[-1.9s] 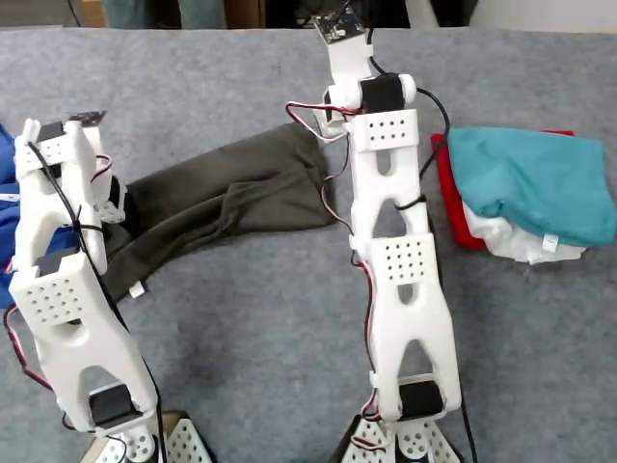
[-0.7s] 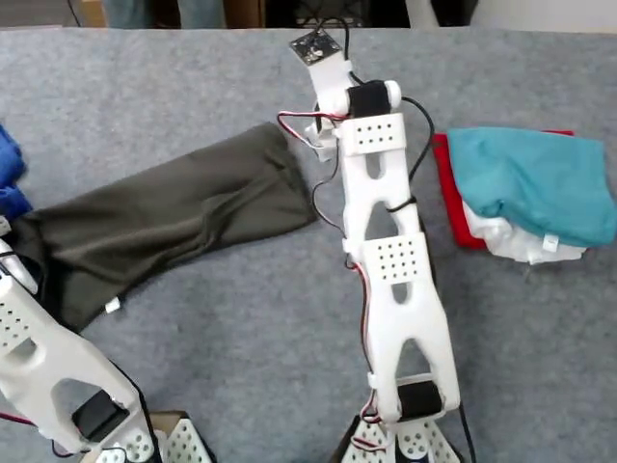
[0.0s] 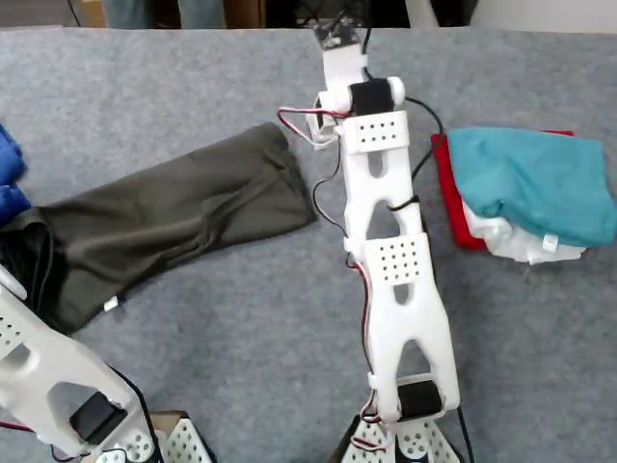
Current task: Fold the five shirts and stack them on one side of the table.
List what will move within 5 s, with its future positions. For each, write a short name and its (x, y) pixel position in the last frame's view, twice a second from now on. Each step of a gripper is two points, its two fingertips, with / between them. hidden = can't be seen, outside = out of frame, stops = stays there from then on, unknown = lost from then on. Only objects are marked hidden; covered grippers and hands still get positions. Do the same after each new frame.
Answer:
olive green shirt: (154, 220) (154, 220) (154, 220) (154, 220) (156, 220) (159, 219) (178, 217) (217, 217) (236, 219) stops
blue shirt: (12, 207) (12, 207) (7, 214) (4, 241) (8, 251) stops
left gripper: outside outside outside outside outside outside outside outside outside (96, 172)/(114, 162) (84, 199)/(95, 191)
right gripper: (320, 148)/(330, 148) (308, 183)/(317, 182) (308, 195)/(317, 193) (308, 201)/(318, 199) (275, 205)/(285, 204) (280, 205)/(290, 203) (307, 205)/(316, 203) (357, 213)/(366, 211) (374, 209)/(384, 207) (366, 194)/(376, 192) (361, 189)/(371, 188)

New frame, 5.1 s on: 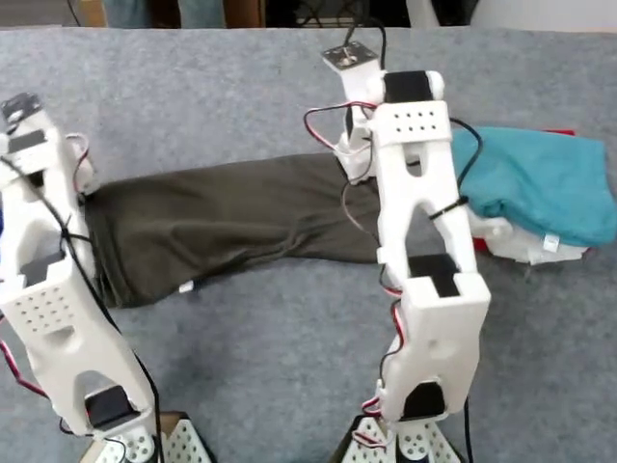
olive green shirt: (236, 220) (236, 220) (236, 220) (236, 222) (236, 225) (235, 229) (222, 231) (208, 232) (201, 231) (253, 221) (261, 220)
left gripper: (81, 205)/(91, 199) (54, 208)/(64, 202) (104, 247)/(117, 241) (109, 274)/(130, 267) (83, 264)/(117, 256) (56, 255)/(104, 244) (56, 262)/(85, 254) (56, 270)/(66, 264) (64, 251)/(72, 246) (191, 207)/(202, 205) (255, 214)/(266, 215)
right gripper: (361, 189)/(370, 187) (357, 189)/(366, 187) (344, 187)/(353, 186) (341, 181)/(350, 179) (339, 168)/(349, 167) (338, 156)/(348, 154) (346, 129)/(356, 127) (353, 102)/(364, 100) (374, 95)/(386, 93) (472, 89)/(484, 89) (492, 91)/(504, 91)

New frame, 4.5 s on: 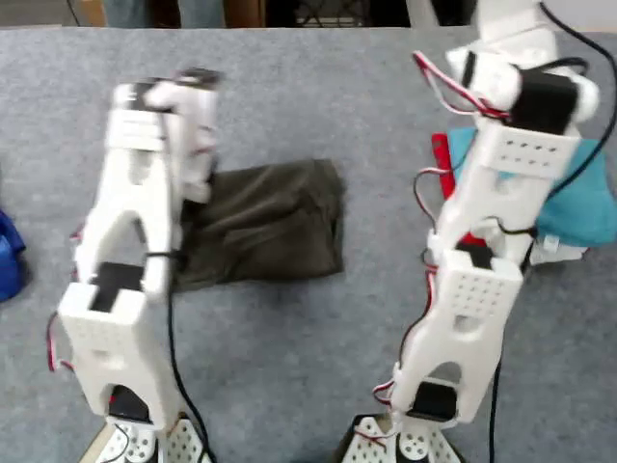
olive green shirt: (253, 221) (261, 220) (270, 220) (272, 220) (272, 220) (274, 218) (276, 217) (277, 217) (277, 217) stops
left gripper: (191, 207)/(202, 205) (255, 214)/(266, 215) (320, 220)/(330, 224) (255, 206)/(266, 207) (173, 191)/(183, 188) (148, 192)/(157, 189) (122, 193)/(132, 189) (112, 193)/(121, 189) stops
right gripper: (472, 89)/(484, 89) (492, 91)/(504, 91) (512, 93)/(523, 94) (407, 134)/(420, 132) (302, 173)/(316, 169) (320, 169)/(332, 166) (339, 165)/(349, 163) (333, 178)/(343, 176) (311, 203)/(321, 200) (311, 231)/(321, 229) (355, 260)/(364, 258)

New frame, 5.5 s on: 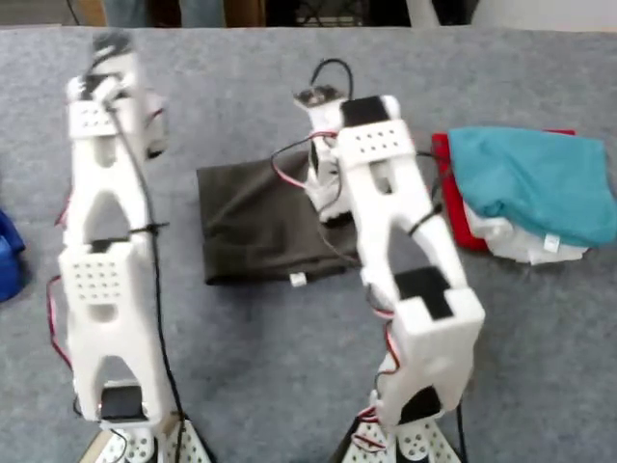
left gripper: (143, 162)/(154, 158) (168, 172)/(179, 169) (193, 181)/(203, 179) (148, 171)/(159, 167) (118, 193)/(130, 189) (113, 201)/(124, 197) (118, 203)/(129, 199) (187, 187)/(228, 184) (200, 199)/(236, 192) (197, 193)/(232, 184) (199, 194)/(226, 189)
right gripper: (332, 230)/(343, 226) (343, 242)/(355, 239) (354, 255)/(366, 252) (322, 256)/(342, 256) (302, 255)/(329, 261) (300, 253)/(326, 260) (311, 254)/(322, 257) stops

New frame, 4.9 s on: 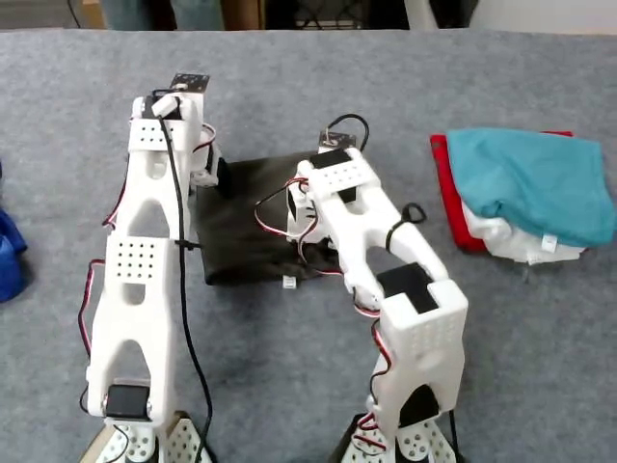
olive green shirt: (281, 218) (287, 215) (326, 193) (440, 158) (517, 147) (529, 167) (533, 179) (532, 186) (533, 193) stops
left gripper: (196, 195)/(226, 190) (213, 189)/(230, 185) (259, 158)/(267, 154) (363, 122)/(371, 117) (443, 118)/(450, 111) (430, 136)/(446, 112) (355, 112)/(381, 70) (254, 90)/(284, 55) (170, 74)/(201, 39) (53, 100)/(83, 66) outside
right gripper: (312, 254)/(322, 257) (320, 251)/(330, 254) (363, 228)/(372, 231) (468, 199)/(475, 204) (544, 191)/(551, 198) (560, 209)/(567, 217) (585, 203)/(595, 217) (561, 210)/(571, 221) (579, 186)/(589, 195) (587, 197)/(597, 205) (553, 145)/(564, 152)

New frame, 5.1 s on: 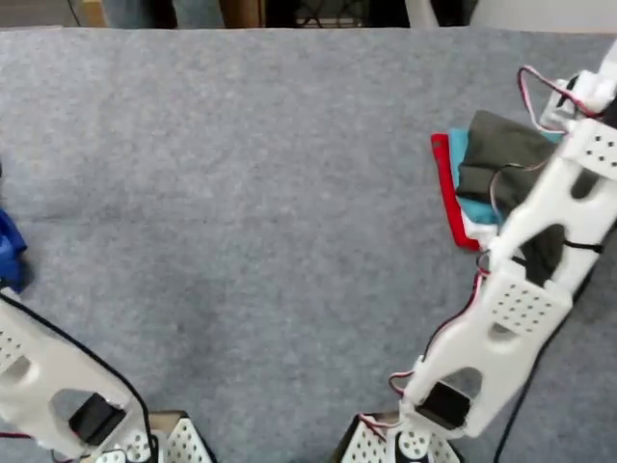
olive green shirt: (533, 195) (533, 195) (533, 194) (519, 190) (504, 186) (474, 179) (450, 174) (446, 174) stops
teal shirt: (532, 186) (532, 186) (532, 186) (518, 183) (503, 180) (473, 175) (449, 172) (445, 172) stops
white shirt: (523, 214) (523, 214) (523, 214) (510, 212) (497, 210) (464, 202) (441, 199) (437, 199) stops
red shirt: (513, 191) (513, 191) (513, 191) (506, 190) (499, 188) (473, 183) (453, 181) stops
left gripper: outside (169, 170)/(206, 166) (374, 198)/(388, 190) (395, 207)/(408, 198) (416, 216)/(428, 207) (380, 202)/(393, 194) (332, 185)/(347, 178) outside outside outside outside
right gripper: (547, 135)/(557, 142) outside (597, 220)/(606, 228) (580, 212)/(589, 219) (563, 204)/(572, 211) (530, 201)/(539, 208) (509, 198)/(518, 205) (529, 162)/(540, 168) (509, 117)/(521, 121) (397, 169)/(408, 170) (402, 152)/(414, 153)

